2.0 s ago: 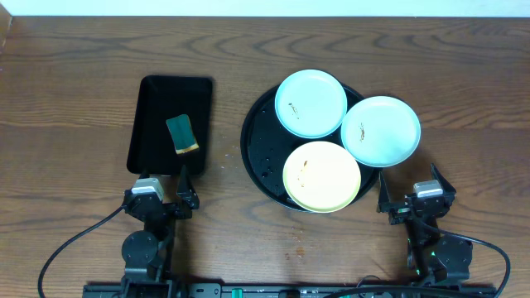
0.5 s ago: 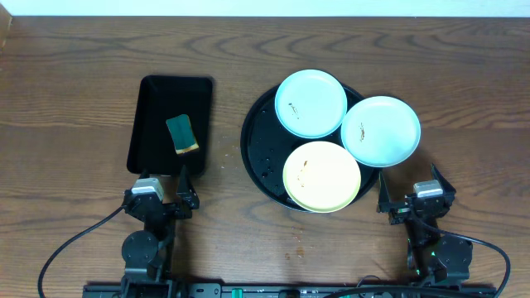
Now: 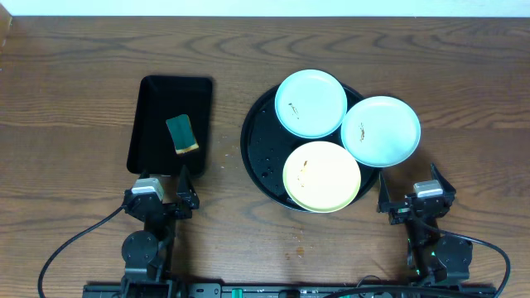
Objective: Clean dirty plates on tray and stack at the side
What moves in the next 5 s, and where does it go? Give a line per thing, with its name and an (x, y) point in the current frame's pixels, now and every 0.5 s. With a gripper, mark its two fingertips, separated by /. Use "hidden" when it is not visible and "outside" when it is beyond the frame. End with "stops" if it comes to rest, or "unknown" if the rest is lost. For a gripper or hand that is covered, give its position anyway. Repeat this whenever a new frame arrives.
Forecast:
robot's left gripper: (148, 171)/(184, 167) (148, 171)/(184, 167) (148, 171)/(184, 167) (148, 171)/(184, 167) (148, 171)/(184, 167) (148, 171)/(184, 167) (148, 171)/(184, 167) (148, 171)/(184, 167) (148, 177)/(184, 172) (154, 161)/(195, 161) (171, 178)/(209, 174)
robot's right gripper: (381, 173)/(428, 166) (381, 173)/(428, 166) (381, 173)/(428, 166) (381, 173)/(428, 166) (381, 173)/(428, 166) (381, 173)/(428, 166) (381, 173)/(428, 166) (381, 173)/(428, 166) (381, 173)/(428, 166) (381, 173)/(428, 166) (371, 179)/(415, 167)

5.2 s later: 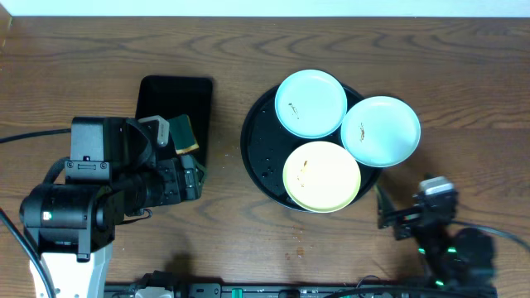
yellow plate: (321, 176) (321, 176) (321, 176) (321, 176) (321, 176) (321, 176) (320, 180) (317, 182) (312, 183) (315, 180) (315, 179)
robot's left gripper: (164, 177)/(203, 173) (160, 180)/(200, 175) (160, 181)/(199, 176) (160, 182)/(200, 177) (160, 181)/(200, 177) (160, 182)/(200, 177) (160, 181)/(200, 177) (155, 182)/(196, 177) (147, 181)/(188, 175) (152, 162)/(191, 156) (156, 149)/(193, 143)
robot's right gripper: (378, 186)/(424, 175) (394, 167)/(439, 160) (387, 191)/(404, 196) (362, 209)/(379, 214) (358, 197)/(371, 201) (352, 189)/(362, 192) (355, 192)/(356, 193) (363, 181)/(363, 181) (352, 189)/(352, 189) (353, 181)/(353, 181) (352, 181)/(355, 182)

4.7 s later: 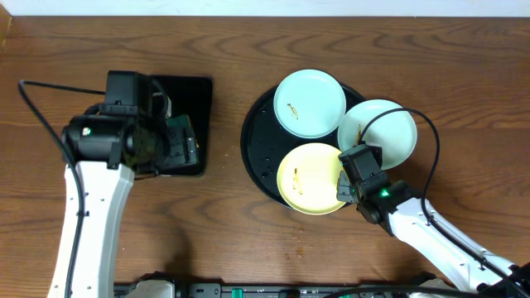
green and yellow sponge: (182, 134) (182, 134) (182, 134) (181, 135) (180, 133) (179, 131) (179, 127) stops
robot's left gripper: (155, 156)/(193, 150) (160, 142)/(196, 135) (168, 139)/(199, 133) (175, 152)/(196, 149) (168, 153)/(190, 148) (167, 130)/(192, 124) (167, 121)/(193, 116) (179, 116)/(181, 116) (166, 124)/(191, 120) stops

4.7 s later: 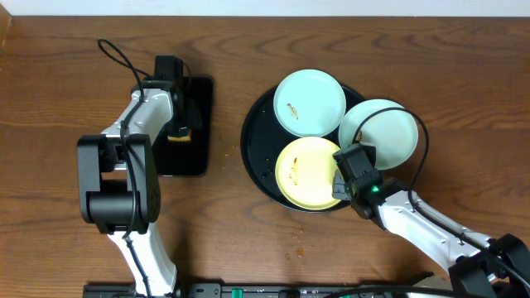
green and yellow sponge: (180, 124) (180, 124) (180, 124) (180, 124) (158, 100) (143, 81) (142, 73) (148, 73) (153, 76) (157, 79) (184, 100)
robot's left gripper: (167, 126)/(192, 122) (167, 126)/(192, 122) (167, 128)/(192, 124) (173, 125)/(185, 123) (157, 110)/(159, 110) (134, 81)/(137, 80) (135, 75)/(137, 74) (141, 76)/(143, 75) (150, 78)/(153, 78) (154, 81)/(156, 80) (181, 97)/(183, 97)
robot's right gripper: (349, 179)/(349, 179) (346, 178)/(351, 179) (345, 175)/(345, 175) (345, 176)/(345, 176) (345, 177)/(345, 177) (339, 179)/(351, 179) (335, 177)/(353, 177) (342, 174)/(342, 174) stops

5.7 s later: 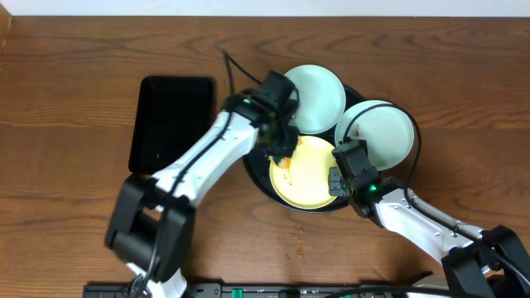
green and yellow sponge: (286, 152) (286, 157) (287, 162) (288, 164) (291, 169) (298, 177) (296, 163) (213, 127) (187, 134) (182, 136) (182, 137)
robot's left gripper: (285, 149)/(287, 149) (287, 158)/(289, 159) (287, 160)/(289, 161) (287, 162)/(288, 163) (288, 167)/(290, 167) (297, 176)/(299, 176) (296, 163)/(298, 163) (207, 123)/(209, 123) (178, 130)/(180, 130) (167, 136)/(196, 132) (166, 136)/(196, 132)

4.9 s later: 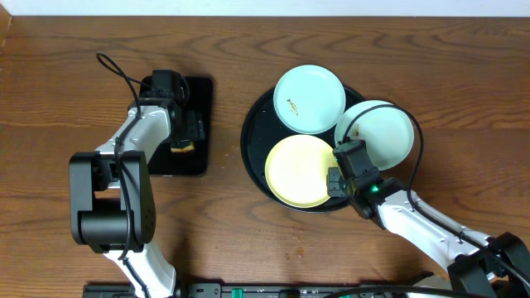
yellow plate: (302, 171) (324, 154) (326, 165) (326, 165) (326, 164) (326, 155) (318, 143) (317, 138) (319, 135) (367, 125) (439, 108)
robot's right gripper: (339, 173)/(339, 173) (352, 127)/(352, 127) (357, 136)/(377, 129) (364, 164)/(383, 162) (354, 156)/(366, 155) (361, 142)/(361, 142) (346, 118)/(346, 118) (334, 120)/(334, 120) (319, 125)/(319, 125) (409, 103)/(409, 103) (503, 133)/(503, 133)

